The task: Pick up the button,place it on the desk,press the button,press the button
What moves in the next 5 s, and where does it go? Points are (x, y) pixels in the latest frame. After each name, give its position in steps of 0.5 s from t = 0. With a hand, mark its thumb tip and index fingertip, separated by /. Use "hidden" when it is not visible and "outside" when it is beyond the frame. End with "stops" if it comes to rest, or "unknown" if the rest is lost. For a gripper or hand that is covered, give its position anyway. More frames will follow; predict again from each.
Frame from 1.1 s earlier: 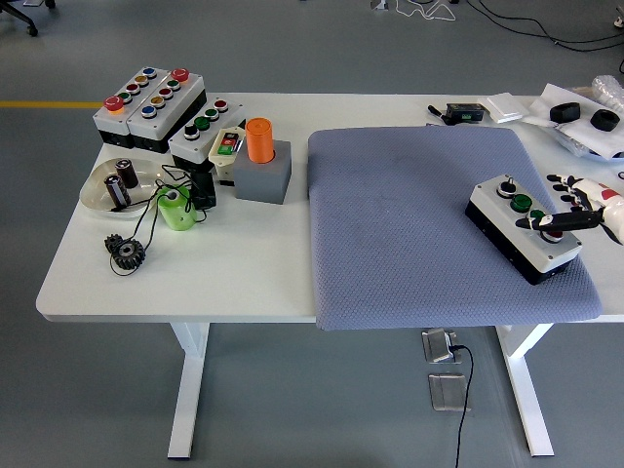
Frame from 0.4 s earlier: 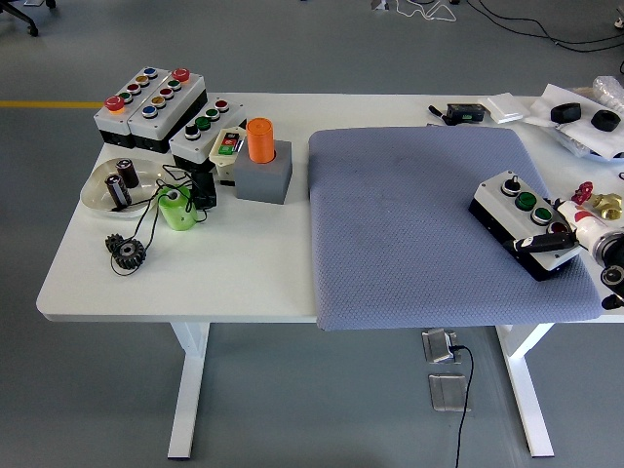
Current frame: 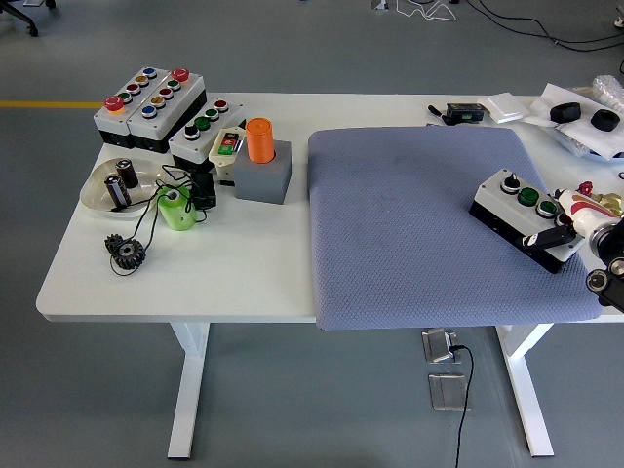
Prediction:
white and black four-button control box: (528, 220) (523, 199) (462, 211) (451, 229) (453, 234) stops
five-fingered robot hand: (524, 242)/(548, 194) (522, 225)/(541, 173) (468, 240)/(466, 178) (459, 257)/(446, 197) (460, 261)/(445, 200) (461, 260)/(445, 193) (464, 242)/(453, 174) (476, 206)/(479, 150) (487, 229)/(487, 211) (493, 232)/(491, 218) (492, 232)/(492, 216)

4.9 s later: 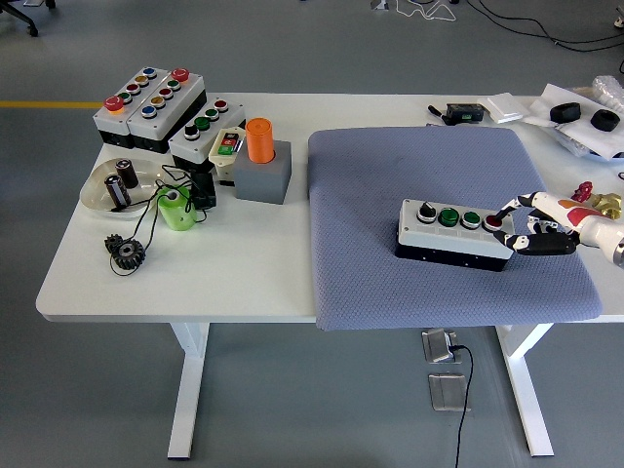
five-fingered robot hand: (494, 234)/(494, 218) (483, 222)/(483, 207) (468, 226)/(470, 210) (462, 237)/(464, 220) (461, 234)/(463, 217) (487, 159)/(487, 150) (564, 126)/(535, 93) outside outside outside outside

